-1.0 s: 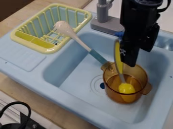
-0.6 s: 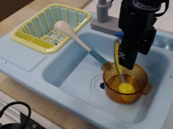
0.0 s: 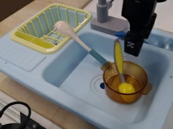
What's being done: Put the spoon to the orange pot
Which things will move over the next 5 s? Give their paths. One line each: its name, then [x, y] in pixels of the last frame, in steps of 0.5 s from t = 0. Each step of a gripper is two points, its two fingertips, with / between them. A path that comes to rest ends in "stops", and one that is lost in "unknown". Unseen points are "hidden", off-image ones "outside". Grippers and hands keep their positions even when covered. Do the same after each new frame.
blue-handled metal spoon: [145, 40] [145, 40] [145, 40] [145, 40] [145, 40] [143, 39] [141, 33] [142, 38] [129, 46] [125, 55] [126, 60]
black robot gripper: [132, 55]/[144, 39] [134, 51]/[144, 35] [130, 51]/[140, 35] [126, 52]/[136, 36] [127, 53]/[137, 38] [125, 45]/[131, 38] [122, 37]/[127, 32] [126, 43]/[132, 38] [123, 55]/[130, 50] [122, 66]/[130, 63] [125, 70]/[133, 67]

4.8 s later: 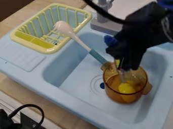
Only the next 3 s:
blue-handled metal spoon: [125, 60] [128, 62] [120, 70] [116, 74] stops
orange translucent pot: [126, 82] [130, 82] stops
yellow and grey spoon: [122, 71] [126, 71] stops
black robot gripper: [123, 71]/[132, 68] [127, 68]/[135, 65] [125, 67]/[141, 66] [123, 66]/[142, 64] [119, 67]/[134, 58] [111, 64]/[125, 48] [92, 55]/[111, 39]

